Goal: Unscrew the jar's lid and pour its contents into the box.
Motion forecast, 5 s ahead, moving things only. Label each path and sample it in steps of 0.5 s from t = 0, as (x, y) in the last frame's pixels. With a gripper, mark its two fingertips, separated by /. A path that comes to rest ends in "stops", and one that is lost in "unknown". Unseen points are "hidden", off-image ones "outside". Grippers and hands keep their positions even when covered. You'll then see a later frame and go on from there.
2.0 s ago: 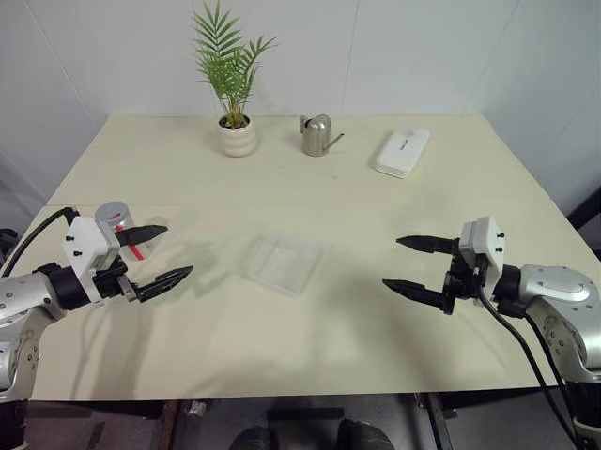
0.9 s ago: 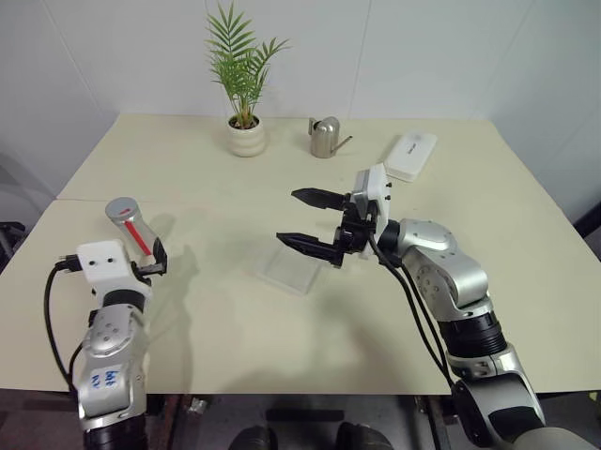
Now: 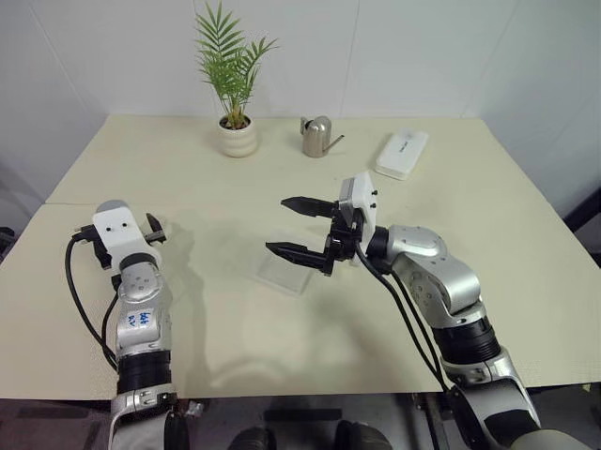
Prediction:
silver jar with red stripe: (126, 233) hidden hidden (245, 246) (256, 239) (256, 238) (269, 238) (283, 248) (267, 239) (271, 238) (269, 234)
gray lid with red mark: (112, 214) hidden hidden (238, 217) (250, 212) (250, 210) (268, 211) (280, 221) (264, 213) (267, 210) (265, 206)
left gripper: (100, 223)/(147, 213) (107, 217)/(132, 212) (162, 215)/(183, 222) (233, 212)/(250, 236) (256, 205)/(271, 235) (256, 203)/(271, 234) (274, 203)/(285, 241) (286, 214)/(298, 251) (270, 204)/(284, 240) (274, 203)/(288, 238) (270, 199)/(286, 233)
right gripper: (280, 202)/(265, 245) (283, 203)/(266, 246) (274, 191)/(254, 229) (262, 173)/(239, 209) (247, 188)/(223, 223) (244, 196)/(228, 221) (253, 195)/(254, 232) (238, 202)/(247, 247) (249, 181)/(250, 231) (238, 175)/(233, 222) (255, 176)/(250, 220)

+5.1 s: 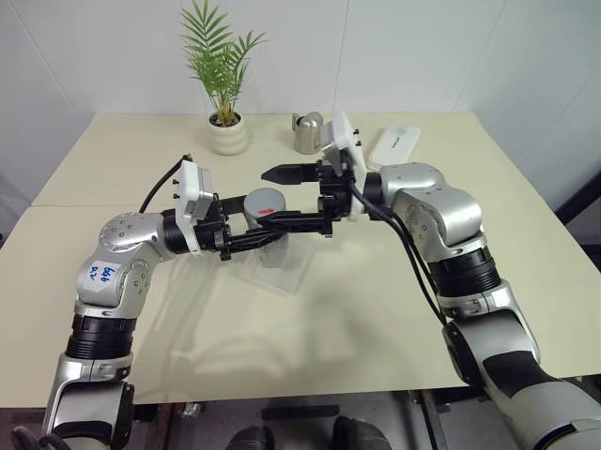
gray lid with red mark: (265, 204) (259, 211) (260, 212) (263, 211) (262, 210) (263, 211) (263, 208) (261, 205) (260, 208) (259, 210) (290, 204)
right gripper: (260, 176)/(255, 220) (317, 163)/(309, 197) (243, 177)/(237, 222) (246, 180)/(238, 222) (284, 174)/(276, 212) (281, 176)/(272, 214) (248, 183)/(240, 225) (255, 181)/(249, 222) (252, 184)/(247, 225) (248, 186)/(244, 229) (280, 188)/(274, 217)

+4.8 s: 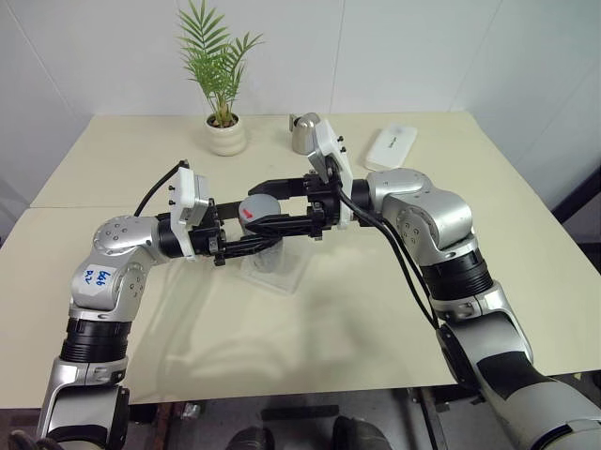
silver jar with red stripe: (263, 238) (258, 240) (250, 231) (244, 218) (238, 209) (241, 206) (250, 198) (260, 189) (201, 173) (135, 213) (119, 235)
gray lid with red mark: (259, 211) (336, 194) (398, 230) (418, 262) (424, 266) (429, 268) hidden hidden hidden hidden hidden
left gripper: (266, 204)/(283, 238) (259, 209)/(277, 241) (251, 201)/(271, 231) (245, 187)/(265, 216) (241, 181)/(258, 209) (246, 183)/(261, 209) (259, 187)/(274, 205) (271, 190)/(286, 202) (196, 179)/(214, 153) (113, 199)/(144, 194) (96, 224)/(130, 219)
right gripper: (247, 192)/(244, 226) (329, 181)/(319, 203) (397, 220)/(381, 233) (412, 225)/(392, 246) (372, 220)/(359, 256) (351, 231)/(343, 271) (354, 229)/(342, 263) (357, 226)/(340, 256) (356, 228)/(343, 261) (353, 222)/(340, 260) (350, 223)/(337, 261)

